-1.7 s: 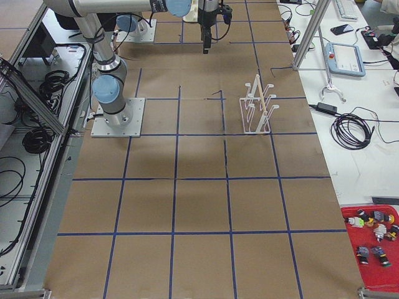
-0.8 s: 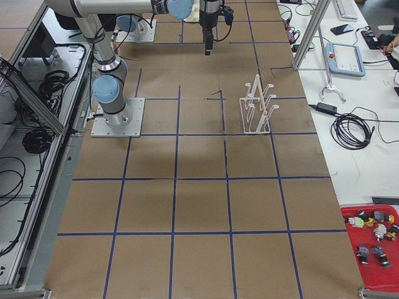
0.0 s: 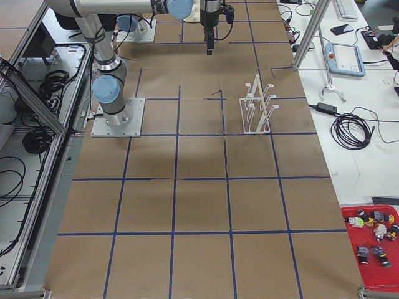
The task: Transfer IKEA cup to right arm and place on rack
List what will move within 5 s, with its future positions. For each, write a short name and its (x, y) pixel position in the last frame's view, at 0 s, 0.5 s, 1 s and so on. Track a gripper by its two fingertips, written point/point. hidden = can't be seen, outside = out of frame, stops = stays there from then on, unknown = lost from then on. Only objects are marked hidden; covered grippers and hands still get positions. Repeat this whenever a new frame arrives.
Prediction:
robot's left gripper: outside outside outside outside (212, 1)/(212, 8) (210, 10)/(210, 16) (209, 11)/(209, 17) (209, 10)/(209, 16) (209, 13)/(209, 14) (212, 7)/(212, 7) outside

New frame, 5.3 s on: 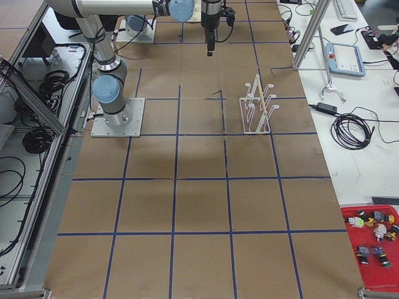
light blue cup: hidden hidden (249, 2) (245, 8) (238, 15) (232, 23) stops
robot's left gripper: outside outside outside (234, 12)/(234, 12) (227, 21)/(227, 21) stops
robot's right gripper: (208, 44)/(210, 56) (224, 39)/(223, 54) (232, 30)/(225, 48) (226, 23)/(217, 40) (224, 18)/(216, 35) (224, 22)/(215, 37) (224, 27)/(213, 42) (226, 26)/(216, 40) (232, 22)/(221, 36) (234, 22)/(224, 36) (238, 21)/(227, 35)

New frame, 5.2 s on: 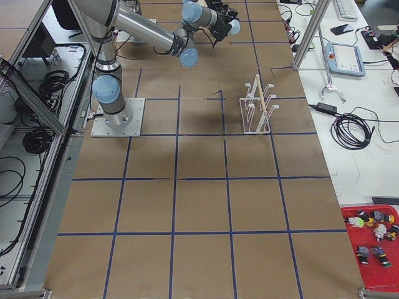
light blue cup: (233, 25) (233, 25) (233, 26) (233, 26) (233, 26) (234, 26) (234, 26) (243, 29) (255, 40) (268, 54) (279, 65)
robot's left gripper: (225, 23)/(225, 23) (225, 23)/(225, 23) (225, 23)/(225, 23) (225, 23)/(225, 23) (226, 22)/(225, 22) (229, 20)/(223, 20) (231, 14)/(221, 15) (232, 4)/(222, 6) (242, 4)/(235, 8) (233, 5)/(231, 11) outside/(216, 3)
robot's right gripper: (239, 21)/(228, 35) (241, 21)/(230, 35) (241, 21)/(231, 34) (240, 23)/(232, 33) (240, 23)/(232, 33) (240, 23)/(232, 33) (241, 22)/(233, 32) (248, 24)/(242, 36) (257, 36)/(256, 49) (272, 50)/(274, 61) (285, 60)/(289, 70)

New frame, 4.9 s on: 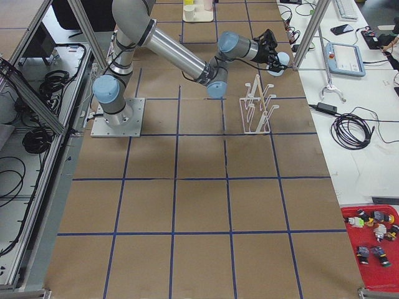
light blue cup: (279, 64) (278, 70) (278, 77) (276, 83) (274, 86) (271, 89) stops
robot's left gripper: outside/(218, 4) outside outside outside outside/(191, 2) (193, 6)/(192, 12) (192, 10)/(191, 17) (191, 12)/(190, 17) (192, 12)/(192, 12) outside outside
robot's right gripper: (284, 59)/(288, 69) (288, 70)/(293, 79) (283, 77)/(286, 87) (281, 76)/(285, 85) (278, 76)/(282, 86) (275, 76)/(280, 88) (276, 69)/(282, 81) (274, 48)/(279, 61) (264, 26)/(265, 42) (255, 21)/(249, 39) (248, 21)/(238, 37)

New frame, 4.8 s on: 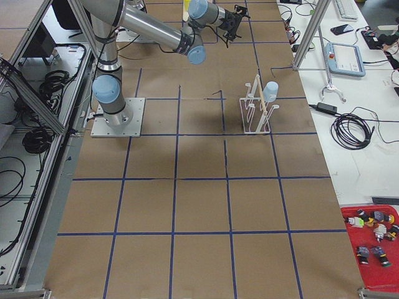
white cup: hidden hidden hidden (250, 3) (240, 9) (236, 13) (234, 16) stops
robot's left gripper: outside outside outside (246, 2)/(246, 2) (234, 11)/(234, 11) (228, 14)/(228, 14) stops
robot's right gripper: (250, 20)/(242, 37) (246, 22)/(236, 37) (245, 22)/(235, 38) (243, 21)/(233, 36) (243, 18)/(233, 34) (241, 20)/(231, 34) (243, 15)/(233, 30) (243, 15)/(233, 30) (241, 15)/(231, 29) (241, 12)/(231, 27) (242, 11)/(232, 25)

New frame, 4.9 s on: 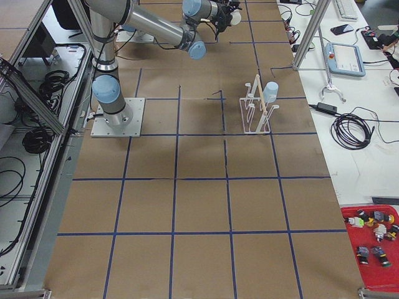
white cup: (234, 16) (234, 16) (234, 16) (234, 16) (234, 15) (234, 15) (234, 16) (241, 20) (250, 25) (259, 39) (269, 58)
robot's left gripper: (227, 15)/(226, 15) (227, 15)/(227, 15) (227, 15)/(227, 15) (229, 15)/(227, 15) (234, 13)/(226, 13) (235, 11)/(225, 11) (236, 5)/(224, 5) outside outside (253, 2)/(250, 5) (244, 6)/(243, 12)
robot's right gripper: (242, 11)/(232, 25) (242, 11)/(233, 24) (241, 12)/(234, 23) (241, 12)/(234, 23) (241, 11)/(234, 22) (241, 11)/(234, 22) (242, 11)/(235, 22) (247, 14)/(240, 25) (258, 19)/(251, 32) (264, 31)/(262, 46) (270, 56)/(272, 68)

